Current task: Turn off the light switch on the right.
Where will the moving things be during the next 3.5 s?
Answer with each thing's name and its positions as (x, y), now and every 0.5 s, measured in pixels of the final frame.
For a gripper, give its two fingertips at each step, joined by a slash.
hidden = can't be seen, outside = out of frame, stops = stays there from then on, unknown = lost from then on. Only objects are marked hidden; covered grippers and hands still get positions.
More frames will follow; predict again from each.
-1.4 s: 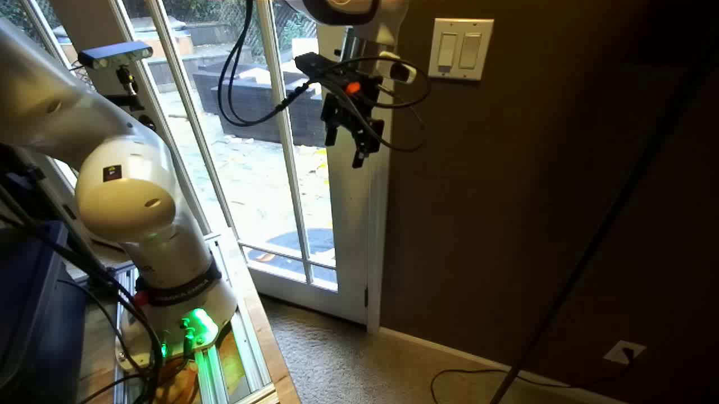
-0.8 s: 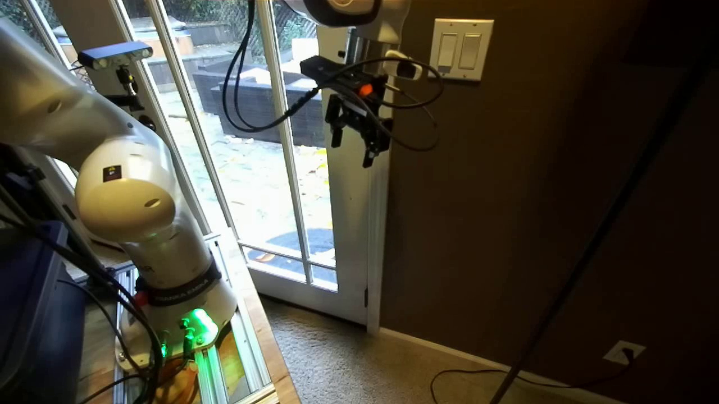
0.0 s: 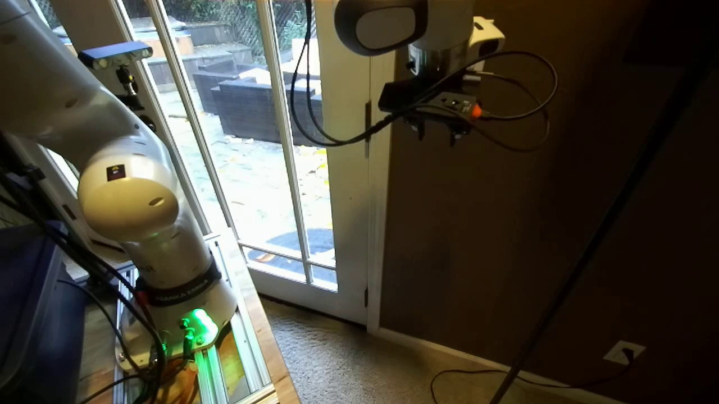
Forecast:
gripper: (451, 146)/(421, 140) (460, 74)/(452, 73) (458, 43)/(457, 43) (464, 56)/(463, 56) (470, 50)/(470, 49) (470, 49)/(470, 49) (470, 51)/(470, 51) (471, 96)/(453, 92)

